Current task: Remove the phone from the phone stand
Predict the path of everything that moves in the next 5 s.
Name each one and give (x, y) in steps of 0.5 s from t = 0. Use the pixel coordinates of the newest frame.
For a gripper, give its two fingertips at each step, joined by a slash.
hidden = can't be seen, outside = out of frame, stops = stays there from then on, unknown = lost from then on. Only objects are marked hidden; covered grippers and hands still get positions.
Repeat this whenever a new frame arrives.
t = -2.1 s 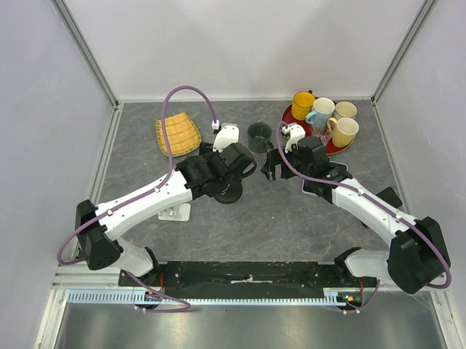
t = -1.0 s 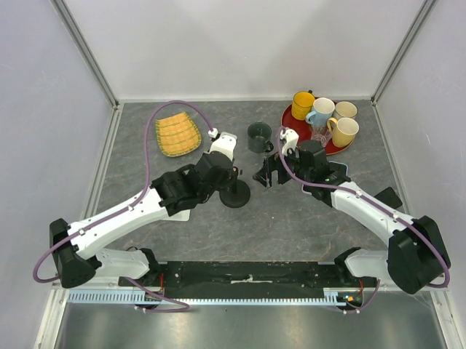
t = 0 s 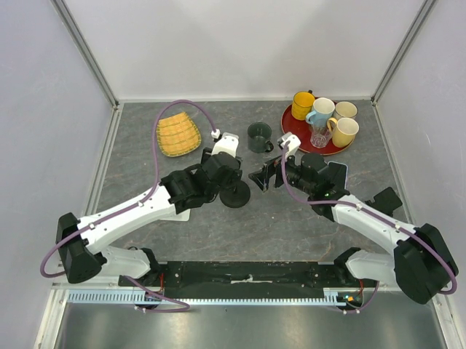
robot's left gripper: (215, 169)/(233, 174) (218, 168)/(230, 171) (220, 169)/(228, 172) (222, 171)/(225, 172) (222, 172)/(225, 172) (220, 170)/(223, 171) (219, 174)/(222, 175) (220, 178)/(223, 178) (222, 168)/(240, 170) (226, 160)/(242, 162) (230, 167)/(232, 168)
robot's right gripper: (249, 175)/(266, 163) (241, 182)/(253, 169) (229, 184)/(240, 170) (226, 184)/(235, 172) (222, 183)/(229, 175) (222, 182)/(225, 177) (223, 182)/(227, 177) (226, 180)/(231, 176) (234, 175)/(239, 171) stops

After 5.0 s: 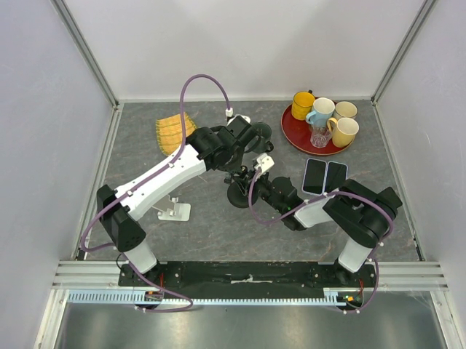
dark phone with blue back: (234, 166) (233, 167) (231, 167) (230, 168) (226, 167) (224, 166) (216, 157) (202, 141) (190, 152) (183, 162) (192, 154)
black round-base phone stand: (241, 185) (241, 185) (241, 185) (241, 185) (241, 186) (240, 186) (240, 186) (240, 187) (233, 179) (221, 165) (221, 164)
robot's left gripper: (230, 167)/(232, 168) (230, 170)/(232, 170) (229, 170)/(231, 171) (226, 170)/(228, 170) (221, 168)/(223, 168) (217, 167)/(218, 166) (219, 154)/(221, 153) (201, 139)/(203, 138) (187, 153)/(188, 153) (180, 163)/(181, 162) (186, 151)/(188, 150)
robot's right gripper: (235, 177)/(240, 174) (235, 177)/(240, 174) (235, 176)/(240, 173) (235, 177)/(241, 174) (236, 178)/(241, 175) (234, 179)/(239, 176) (233, 180)/(239, 176) (234, 181)/(239, 178) (226, 169)/(231, 166) (213, 163)/(224, 156) (224, 165)/(243, 150)

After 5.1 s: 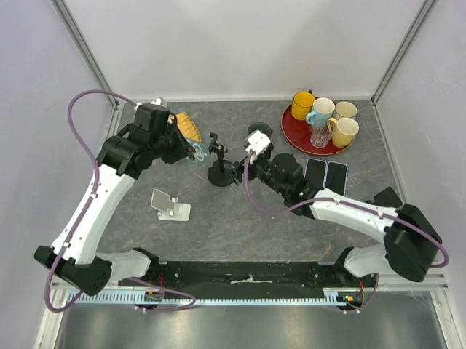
dark phone with blue back: (195, 151) (208, 155) (218, 159) (220, 163) (248, 162) (283, 158) (281, 169) (285, 170) (288, 172) stops
robot's left gripper: (192, 151)/(193, 151) (208, 154)/(210, 153) (212, 159)/(213, 157) (209, 158)/(217, 152) (163, 149)/(185, 144) (143, 169)/(168, 167) (142, 177)/(167, 174) (142, 176)/(166, 173) (143, 176)/(167, 174) (145, 170)/(169, 168) (104, 136)/(136, 130)
robot's right gripper: (225, 165)/(243, 147) (212, 185)/(229, 163) (216, 171)/(229, 158) (226, 167)/(227, 166) (256, 176)/(258, 175) (284, 170)/(286, 170) (279, 175)/(280, 176) (283, 175)/(286, 177) (288, 173)/(300, 177) (305, 154)/(327, 159) (369, 111)/(402, 120)

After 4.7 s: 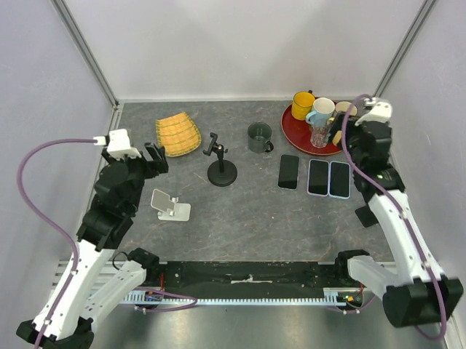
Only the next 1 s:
robot's left gripper: (136, 150)/(162, 147) (80, 134)/(113, 127) (81, 132)/(115, 127)
robot's right gripper: (330, 125)/(357, 131) (389, 115)/(428, 126) (386, 120)/(425, 131)

